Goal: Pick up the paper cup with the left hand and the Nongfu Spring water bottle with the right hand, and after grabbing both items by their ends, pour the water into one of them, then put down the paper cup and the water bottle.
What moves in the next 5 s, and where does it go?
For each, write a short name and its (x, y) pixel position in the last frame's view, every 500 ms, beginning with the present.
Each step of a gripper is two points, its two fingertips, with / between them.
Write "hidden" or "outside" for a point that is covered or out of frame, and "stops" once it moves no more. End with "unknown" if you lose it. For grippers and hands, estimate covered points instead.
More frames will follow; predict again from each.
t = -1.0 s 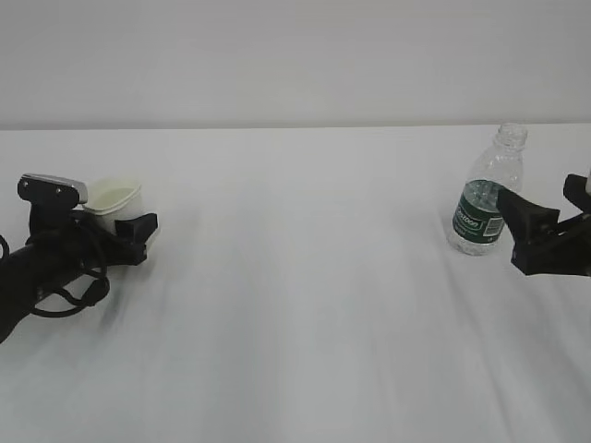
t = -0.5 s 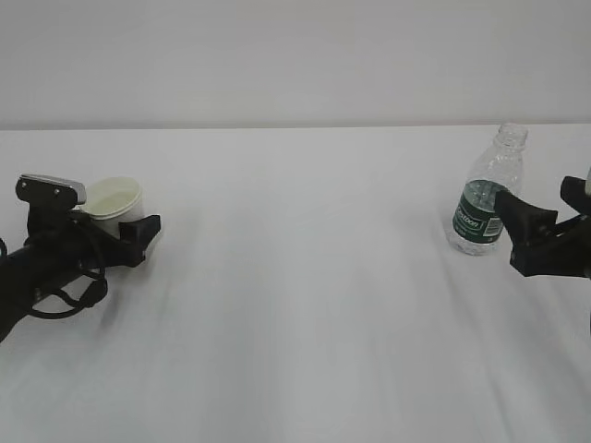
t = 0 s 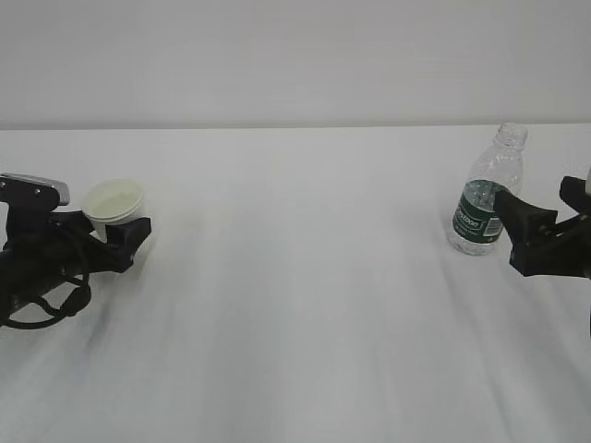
robot's left gripper: (106, 217)/(146, 225) (92, 225)/(133, 233) (70, 195)/(115, 203) (24, 126)/(76, 136) outside/(21, 107) outside outside outside outside stops
robot's right gripper: (500, 203)/(557, 188) (500, 201)/(556, 187) (520, 185)/(579, 172) (562, 171)/outside outside outside outside outside stops

